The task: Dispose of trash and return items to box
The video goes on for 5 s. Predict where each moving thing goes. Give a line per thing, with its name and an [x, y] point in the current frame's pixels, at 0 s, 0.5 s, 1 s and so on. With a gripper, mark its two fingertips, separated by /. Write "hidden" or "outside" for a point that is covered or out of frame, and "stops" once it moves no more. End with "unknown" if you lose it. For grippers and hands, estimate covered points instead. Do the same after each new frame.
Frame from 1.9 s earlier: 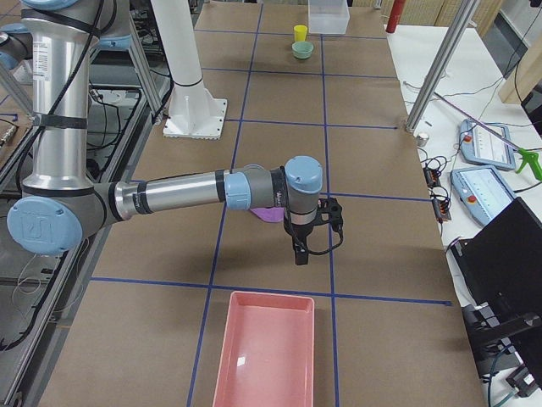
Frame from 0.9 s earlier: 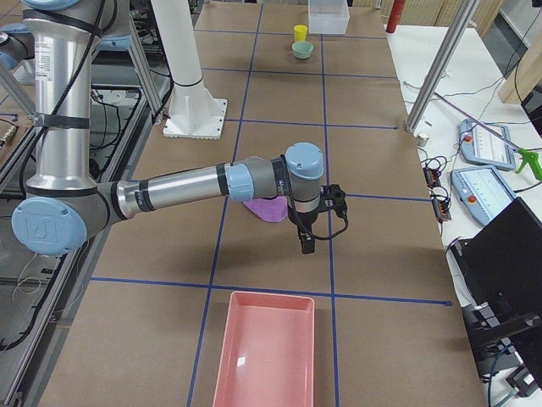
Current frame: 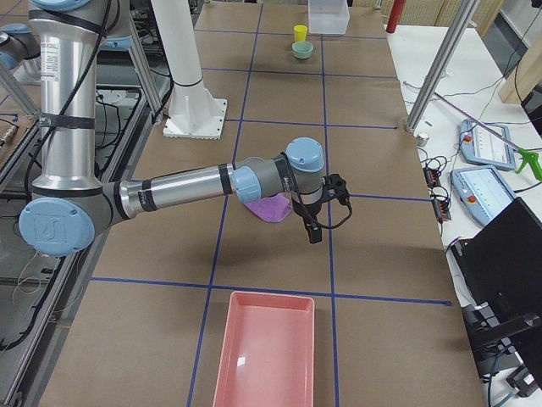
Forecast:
yellow cup: [301, 33] [301, 33] [301, 33] [301, 33] [301, 32] [303, 26] [309, 13] [314, 2] [319, 10] [324, 18] [326, 21]
left gripper: [316, 242]/[315, 238] [317, 236]/[316, 232] [317, 229]/[317, 225] [318, 227]/[317, 223] stops
right gripper: outside outside [303, 21]/[303, 19] [303, 23]/[303, 21] [303, 26]/[303, 24] [302, 27]/[302, 25] outside outside outside [326, 14]/[326, 12] [327, 15]/[327, 13]

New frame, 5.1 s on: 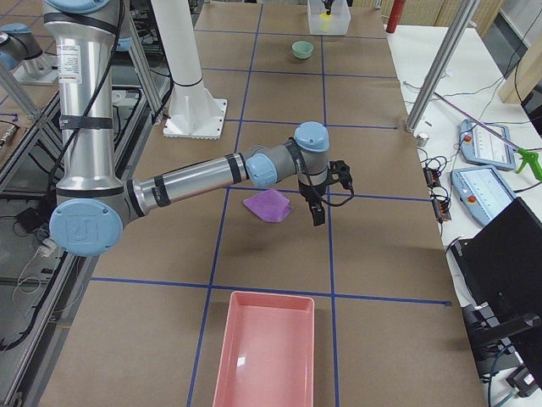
light green bowl: [302, 50] [302, 50] [302, 50] [302, 50] [302, 50] [307, 39] [312, 28] [317, 19] hidden hidden [325, 4]
right gripper: [328, 15]/[328, 14] [328, 14]/[328, 12] [328, 13]/[328, 11] [320, 26]/[320, 24] [308, 46]/[308, 43] [312, 35]/[312, 32] [316, 24]/[316, 21] [319, 14]/[319, 12] outside outside outside

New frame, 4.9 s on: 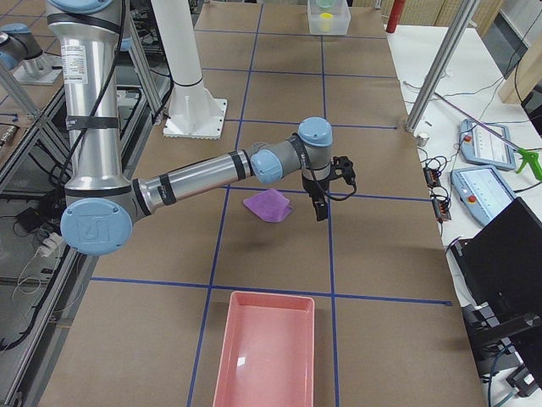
light green bowl: [325, 2] [324, 10] [323, 16] stops
purple cloth: [268, 205] [268, 205] [268, 205] [268, 205] [268, 205] [268, 205] [269, 205] [270, 203] [271, 202] [277, 208] [268, 242]
left gripper: [323, 220]/[322, 215] [323, 219]/[322, 215] [321, 217]/[320, 213] [315, 210]/[314, 206] [308, 203]/[308, 199] [295, 199]/[294, 195] [277, 198]/[277, 194] [275, 195]/[275, 191] [273, 191]/[273, 188] [279, 195]/[279, 193] [275, 229]/[275, 226]

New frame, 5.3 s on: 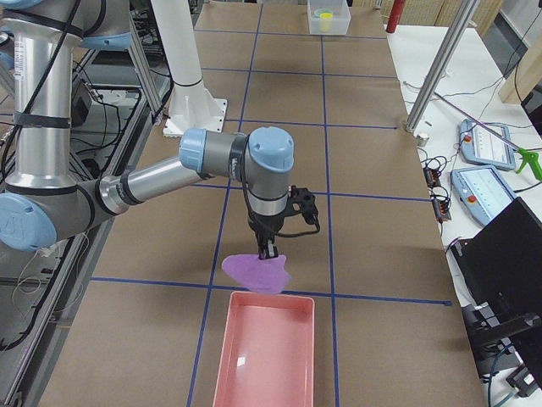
purple cloth: [257, 273] [263, 299] [269, 326] [273, 324] stops
left gripper: [268, 259]/[268, 256] [274, 292]/[275, 289] [280, 325]/[281, 321] [290, 310]/[291, 306] [297, 294]/[297, 289] [297, 273]/[296, 268] [295, 259]/[294, 254] [291, 262]/[290, 257] [286, 265]/[286, 260] [282, 267]/[282, 262] [279, 267]/[279, 262]

